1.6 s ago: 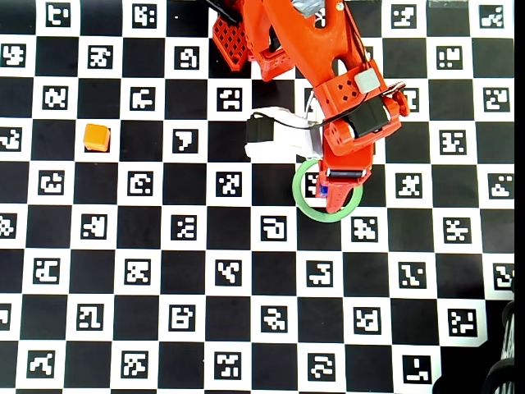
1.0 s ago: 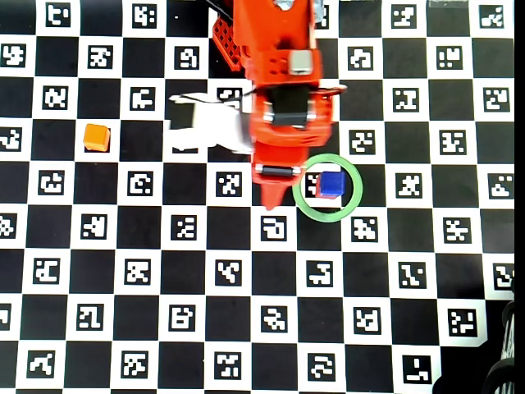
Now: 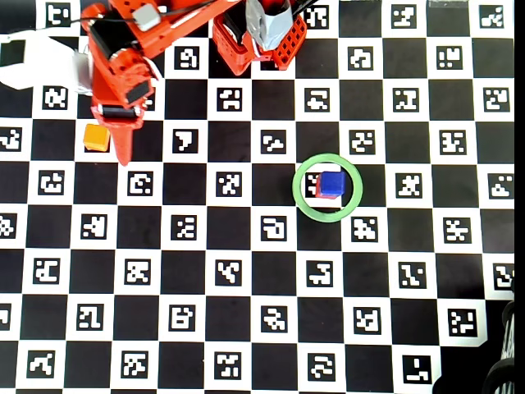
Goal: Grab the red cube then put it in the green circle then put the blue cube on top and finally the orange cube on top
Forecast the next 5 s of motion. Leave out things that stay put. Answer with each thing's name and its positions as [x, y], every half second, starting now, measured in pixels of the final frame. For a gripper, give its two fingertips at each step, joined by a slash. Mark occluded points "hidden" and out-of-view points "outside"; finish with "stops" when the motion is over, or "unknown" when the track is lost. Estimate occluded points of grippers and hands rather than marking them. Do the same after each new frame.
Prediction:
red robot gripper: [125, 164]/[132, 117] [107, 168]/[114, 121] [90, 171]/[96, 125] [90, 175]/[94, 126] [94, 179]/[96, 128] [94, 181]/[96, 128] [89, 182]/[96, 127] [83, 181]/[96, 126] [80, 176]/[96, 126] [86, 161]/[96, 126] [93, 147]/[99, 123]

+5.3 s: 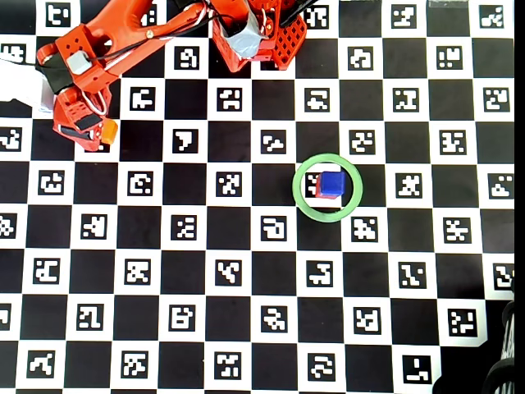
red robot gripper: [97, 144]/[103, 120] [149, 169]/[154, 145] [200, 194]/[205, 171] [280, 202]/[282, 178] [332, 195]/[333, 172] [339, 192]/[341, 169] [330, 193]/[334, 169] [322, 194]/[326, 170] [322, 188]/[325, 165] [332, 184]/[335, 161] [343, 180]/[345, 157]

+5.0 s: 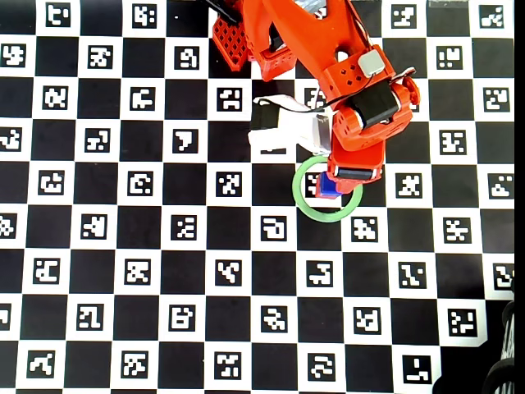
red robot gripper: [343, 180]/[345, 157] [339, 184]/[342, 161] [336, 187]/[338, 164] [332, 191]/[335, 168] [331, 190]/[334, 167] [331, 191]/[334, 168] [327, 213]/[333, 168] [315, 206]/[319, 165] [302, 198]/[305, 162] [285, 184]/[287, 161] [266, 174]/[262, 167]

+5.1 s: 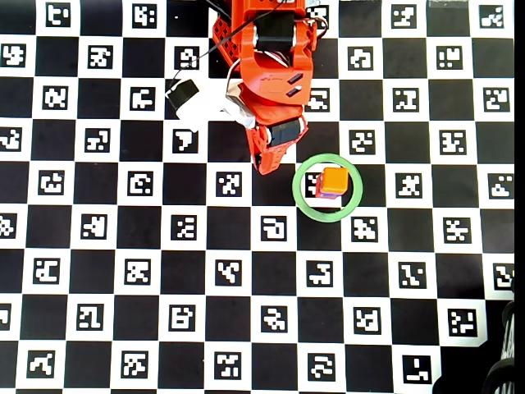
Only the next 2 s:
red robot gripper: [263, 173]/[258, 168] [258, 176]/[252, 173] [261, 166]/[254, 164] [264, 156]/[257, 154] [267, 148]/[259, 147]

